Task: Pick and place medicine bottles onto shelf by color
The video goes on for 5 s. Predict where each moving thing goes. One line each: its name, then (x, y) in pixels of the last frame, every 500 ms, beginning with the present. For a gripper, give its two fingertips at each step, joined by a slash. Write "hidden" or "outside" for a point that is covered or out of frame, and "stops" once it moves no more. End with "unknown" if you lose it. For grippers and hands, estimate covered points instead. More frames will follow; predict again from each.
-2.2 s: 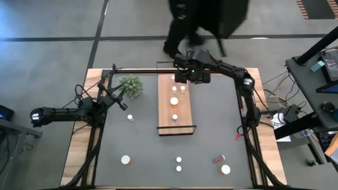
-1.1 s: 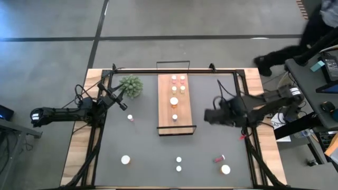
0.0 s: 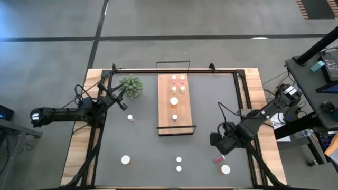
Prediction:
orange bottle with white cap: (225, 169) (225, 169) hidden hidden hidden hidden hidden hidden (214, 121) (207, 115) (196, 106)
robot's right gripper: (220, 144)/(228, 145) (221, 151)/(232, 154) (218, 163)/(232, 169) (218, 167)/(232, 173) (219, 167)/(230, 171) (220, 167)/(228, 170) (221, 152)/(228, 155) (221, 136)/(229, 139) (214, 125)/(222, 127) (204, 113)/(212, 115) (191, 104)/(198, 106)

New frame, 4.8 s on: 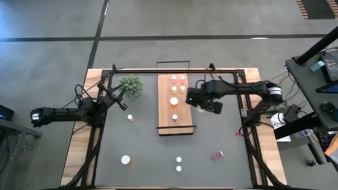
orange bottle with white cap: (200, 109) (191, 103) (185, 102) stops
robot's right gripper: (197, 107)/(204, 109) (187, 101)/(194, 104) (182, 100)/(188, 103) (181, 100)/(187, 102) (181, 102)/(188, 104) (181, 102)/(188, 104) (181, 102)/(188, 104) (181, 102)/(188, 104) (180, 101)/(189, 104) (184, 97)/(196, 101) (202, 106)/(216, 110)

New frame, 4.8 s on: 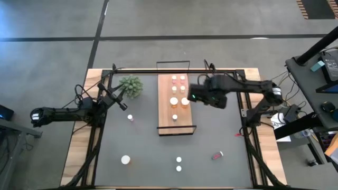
robot's right gripper: (197, 101)/(210, 104) (213, 121)/(227, 124) (202, 139)/(215, 142) (189, 149)/(203, 149) (183, 150)/(197, 155) (178, 154)/(190, 160) (176, 156)/(189, 162) (178, 157)/(187, 161) (177, 158)/(184, 162) (176, 159)/(182, 162) (177, 160)/(181, 162)

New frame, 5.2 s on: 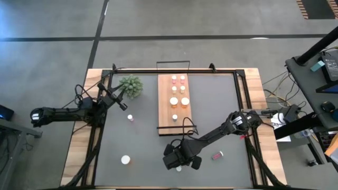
robot's right gripper: (179, 158)/(183, 160) (196, 149)/(200, 150) (216, 135)/(220, 138) (211, 121)/(214, 124) (196, 114)/(199, 116) (185, 115)/(189, 117) (184, 116)/(188, 119) (183, 117)/(186, 120) (183, 118)/(186, 120) (182, 117)/(188, 119) (186, 110)/(193, 113)

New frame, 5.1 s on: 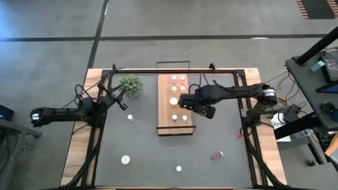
robot's left gripper: (124, 84)/(126, 86) (124, 84)/(126, 86) (124, 84)/(126, 86) (124, 84)/(126, 86) (124, 84)/(126, 86) (124, 84)/(126, 86) (124, 84)/(126, 86) (124, 84)/(126, 86) (122, 84)/(123, 86) (118, 83)/(117, 84) (115, 83)/(115, 85)
robot's right gripper: (189, 108)/(196, 111) (210, 111)/(218, 114) (220, 129)/(227, 133) (211, 143)/(218, 147) (206, 145)/(213, 147) (204, 139)/(211, 138) (205, 136)/(210, 131) (199, 125)/(203, 118) (202, 110)/(208, 104) stops

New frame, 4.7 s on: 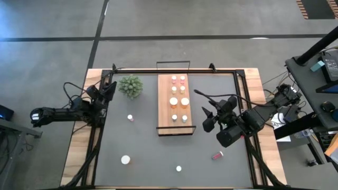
robot's left gripper: (116, 82)/(115, 83) (119, 85)/(118, 87) (139, 97)/(139, 98) (138, 116)/(140, 116) (145, 124)/(147, 124) (150, 119)/(151, 120) (131, 121)/(133, 122) (128, 127)/(131, 128) (129, 118)/(134, 119) (130, 116)/(135, 118) (129, 114)/(133, 116)

